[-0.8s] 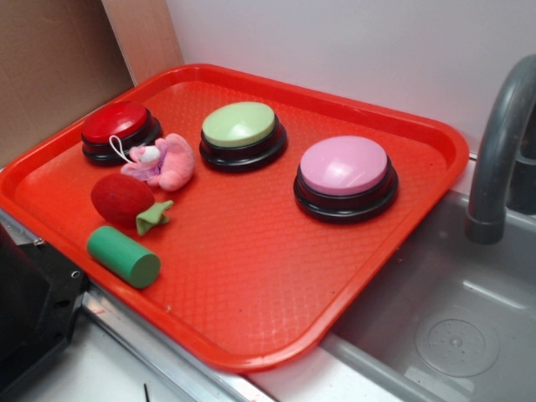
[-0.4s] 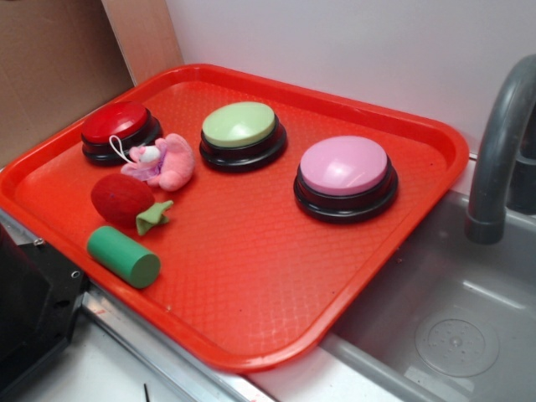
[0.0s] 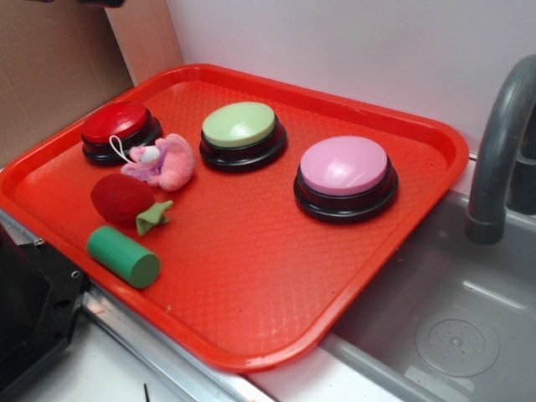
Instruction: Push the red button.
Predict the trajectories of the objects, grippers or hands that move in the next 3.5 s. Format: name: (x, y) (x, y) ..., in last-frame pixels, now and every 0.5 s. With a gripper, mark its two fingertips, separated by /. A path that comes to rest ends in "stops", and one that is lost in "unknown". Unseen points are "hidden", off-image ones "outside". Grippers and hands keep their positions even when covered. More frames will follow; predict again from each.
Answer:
robot's right gripper: (65, 3)/(116, 8) (63, 52)/(123, 44) (69, 94)/(125, 84) (89, 116)/(143, 109) (96, 119)/(149, 114) (95, 122)/(148, 115) (88, 118)/(142, 111) (83, 95)/(139, 88)

